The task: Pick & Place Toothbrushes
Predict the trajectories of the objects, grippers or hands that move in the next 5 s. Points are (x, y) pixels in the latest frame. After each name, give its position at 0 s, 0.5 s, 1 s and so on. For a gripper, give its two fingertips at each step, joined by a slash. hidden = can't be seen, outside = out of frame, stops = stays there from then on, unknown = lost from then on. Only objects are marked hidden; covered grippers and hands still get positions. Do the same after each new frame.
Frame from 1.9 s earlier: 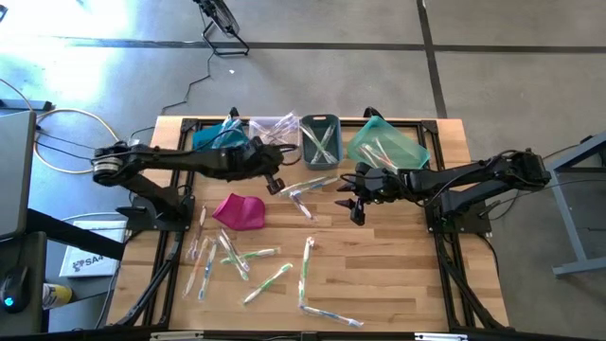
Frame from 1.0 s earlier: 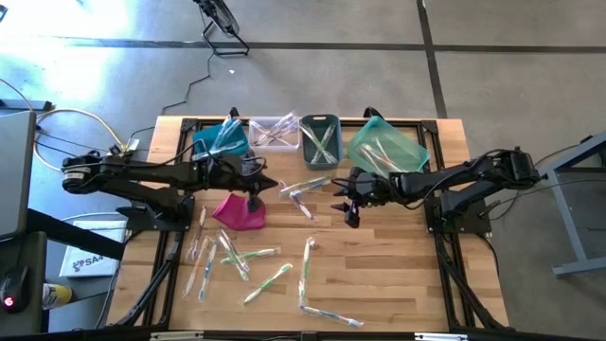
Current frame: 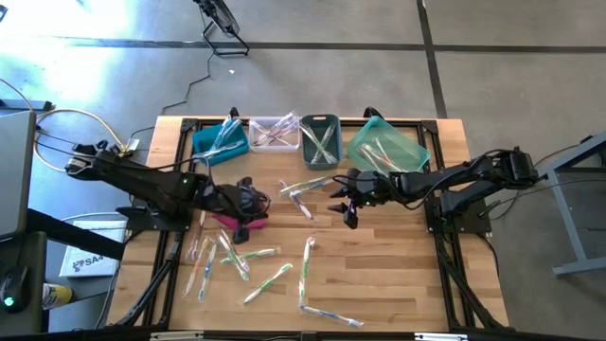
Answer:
pink silicone container: (240, 212) (240, 212) (240, 212) (240, 212) (240, 212) (240, 212) (241, 212) (241, 212) (241, 212) (242, 209) (249, 195)
wrapped green toothbrush: (250, 256) (250, 256) (250, 256) (250, 256) (250, 256) (250, 256) (250, 256) (250, 254) (252, 251) (263, 248) (280, 228)
wrapped green toothbrush: (233, 258) (233, 258) (233, 258) (233, 258) (233, 258) (233, 258) (233, 258) (233, 256) (235, 251) (247, 249) (265, 230)
wrapped purple toothbrush: (235, 250) (235, 250) (235, 250) (235, 250) (235, 250) (235, 250) (235, 250) (235, 249) (238, 248) (250, 245) (267, 227)
robot's left gripper: (268, 216)/(268, 216) (262, 226)/(262, 226) (262, 237)/(262, 237) (265, 238)/(265, 241) (260, 240)/(259, 250) (263, 245)/(263, 256) (259, 248)/(259, 258) (259, 250)/(259, 255) (260, 252)/(260, 253) (276, 251)/(276, 252) (293, 228)/(293, 229)
robot's right gripper: (328, 208)/(330, 198) (328, 210)/(329, 199) (328, 211)/(329, 201) (328, 211)/(329, 201) (328, 211)/(329, 201) (328, 211)/(329, 201) (328, 211)/(329, 201) (328, 211)/(329, 201) (328, 211)/(329, 201) (331, 216)/(331, 206) (334, 219)/(334, 209)

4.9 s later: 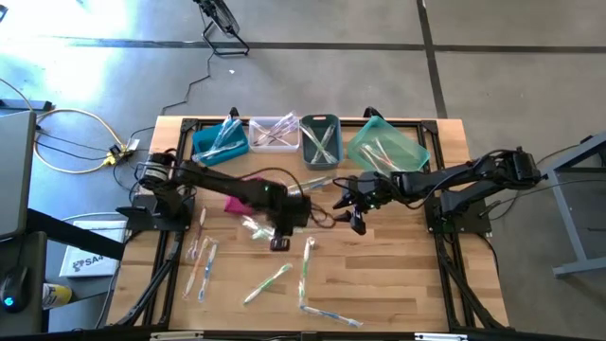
wrapped green toothbrush: (277, 229) (284, 227) (272, 239) (275, 232) (280, 220) (296, 192) (309, 187) stops
wrapped green toothbrush: (262, 231) (268, 230) (253, 242) (245, 239) (238, 236) stops
wrapped purple toothbrush: (264, 228) (271, 225) (259, 236) (254, 230) (249, 225) stops
robot's left gripper: (290, 233)/(290, 234) (301, 229)/(301, 230) (291, 236)/(292, 237) (296, 225)/(296, 226) (305, 219)/(305, 220) (307, 183)/(307, 184) (315, 173)/(315, 174) (316, 180)/(316, 181) stops
robot's right gripper: (334, 219)/(333, 209) (334, 219)/(335, 209) (335, 220)/(334, 210) (335, 220)/(335, 211) (335, 220)/(335, 211) (335, 220)/(334, 210) (331, 214)/(331, 204) (320, 199)/(321, 188) (313, 195)/(315, 183) (309, 189)/(310, 181) (310, 186)/(310, 185)

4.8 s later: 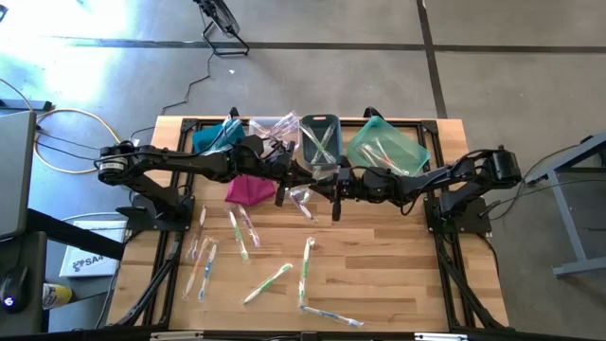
wrapped green toothbrush: (312, 185) (312, 185) (312, 185) (312, 184) (313, 183) (318, 176) (328, 162) (335, 150) (334, 135) (325, 126) (325, 128)
robot's left gripper: (317, 179)/(317, 180) (316, 180)/(315, 183) (316, 177)/(315, 186) (316, 177)/(314, 187) (310, 178)/(308, 188) (283, 174)/(281, 184) (258, 174)/(257, 184) (257, 174)/(256, 185) stops
robot's right gripper: (310, 186)/(310, 185) (310, 186)/(310, 186) (310, 186)/(310, 186) (310, 186)/(310, 186) (311, 185)/(311, 184) (312, 182)/(313, 181) (328, 163)/(328, 163) (346, 148)/(346, 147) (339, 138)/(339, 138) (324, 130)/(324, 130) (325, 133)/(325, 133)

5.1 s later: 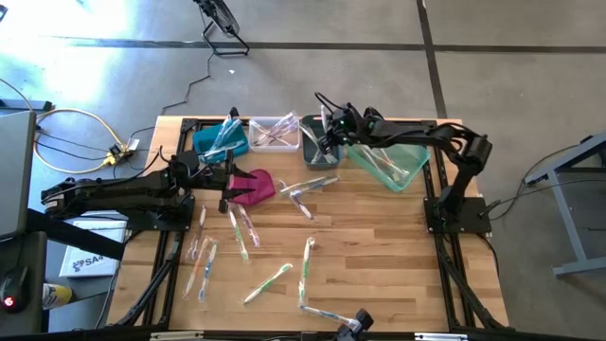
robot's right gripper: (325, 135)/(326, 135) (326, 137)/(326, 137) (325, 137)/(326, 136) (324, 135)/(329, 132) (322, 134)/(327, 131) (306, 147)/(309, 143) (294, 155)/(297, 150) (290, 181)/(291, 176) (292, 186)/(295, 181) (310, 188)/(311, 186) (314, 203)/(314, 203)

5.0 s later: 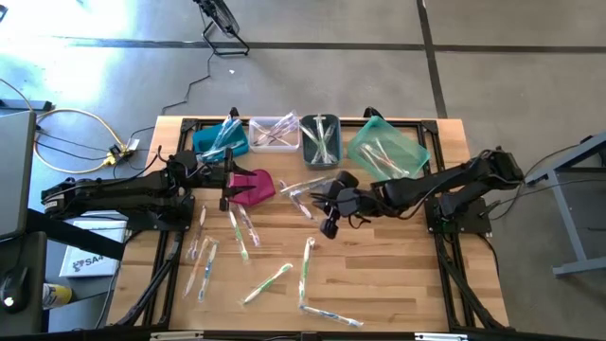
wrapped purple toothbrush: (296, 200) (296, 200) (296, 200) (296, 200) (296, 200) (296, 200) (296, 200) (295, 199) (295, 202) (292, 196) (285, 186)
robot's right gripper: (314, 203)/(314, 203) (307, 200)/(307, 200) (303, 190)/(303, 190) (303, 190)/(304, 188) (301, 206)/(306, 198) (302, 208)/(307, 200) (301, 211)/(305, 203) (303, 209)/(305, 205) (304, 209)/(305, 208) (303, 203)/(303, 202) (300, 196)/(300, 195)

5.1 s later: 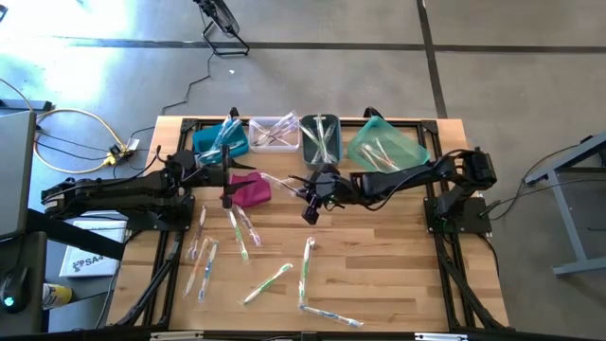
wrapped purple toothbrush: (284, 185) (289, 156) (286, 154) (286, 154) (284, 156) (278, 159) (273, 164) (270, 164) (267, 163) stops
robot's left gripper: (257, 169)/(257, 180) (256, 165)/(257, 176) (233, 127)/(240, 133) (245, 138)/(250, 147) (248, 142)/(252, 151) (257, 149)/(256, 158) (266, 159)/(263, 168) (270, 160)/(267, 170) stops
robot's right gripper: (299, 194)/(299, 193) (303, 169)/(304, 169) (297, 163)/(297, 162) (296, 163)/(297, 162) (295, 165)/(296, 164) (290, 168)/(291, 168) (286, 172)/(287, 171) (285, 175)/(285, 174) (280, 176)/(280, 175) stops

